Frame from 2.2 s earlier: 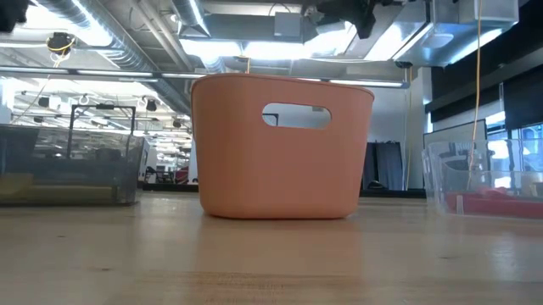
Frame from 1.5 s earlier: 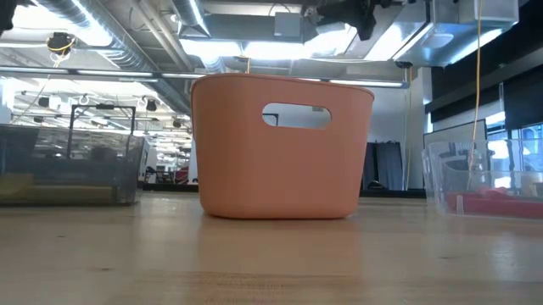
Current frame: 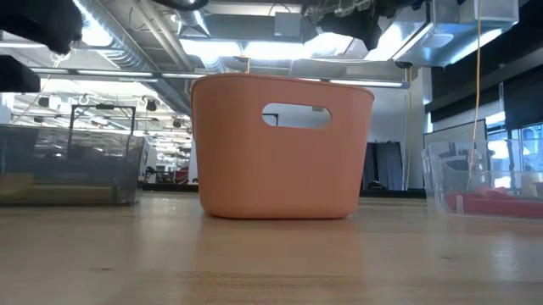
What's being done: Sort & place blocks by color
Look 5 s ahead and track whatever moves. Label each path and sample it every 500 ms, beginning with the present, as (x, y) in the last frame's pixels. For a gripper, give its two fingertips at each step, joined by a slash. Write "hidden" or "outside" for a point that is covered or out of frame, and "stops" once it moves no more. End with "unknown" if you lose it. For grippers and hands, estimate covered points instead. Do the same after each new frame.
blue block: hidden hidden hidden hidden hidden (143, 2) (185, 4) (226, 7) (250, 8) hidden hidden
robot's left gripper: outside outside outside outside outside outside outside outside (263, 44)/(265, 37) (265, 142)/(267, 140) (263, 149)/(270, 147)
robot's right gripper: outside/(322, 29) outside/(322, 29) outside/(322, 30) outside/(323, 31) (323, 1)/(324, 33) outside/(324, 31) outside/(321, 24) outside/(320, 23) outside/(317, 12) outside/(316, 9) outside/(316, 7)

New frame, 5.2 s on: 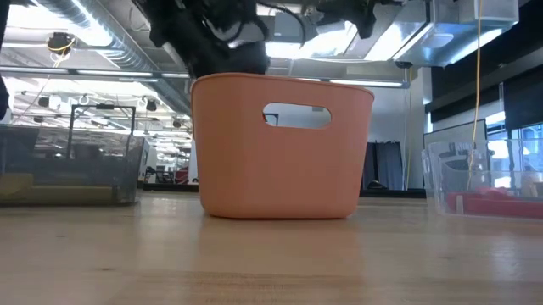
robot's left gripper: (261, 146)/(269, 141) (241, 20)/(246, 2) outside outside outside outside (141, 48)/(141, 48) (141, 58)/(141, 58) stops
robot's right gripper: outside/(316, 7) outside/(315, 6) outside/(315, 6) outside/(315, 6) outside/(315, 6) outside/(315, 6) outside/(316, 9) outside/(338, 4) (402, 14)/(402, 15) (424, 30)/(424, 30) (417, 90)/(417, 90)

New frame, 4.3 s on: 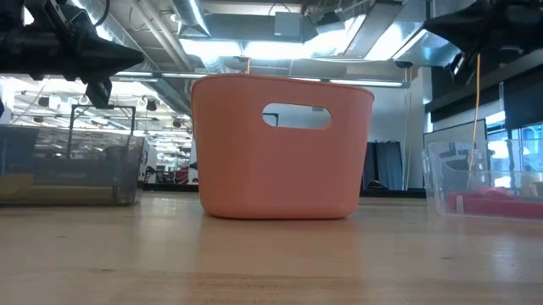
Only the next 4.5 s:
robot's right gripper: (423, 23)/(423, 23) (416, 76)/(416, 76) (420, 88)/(419, 89) stops

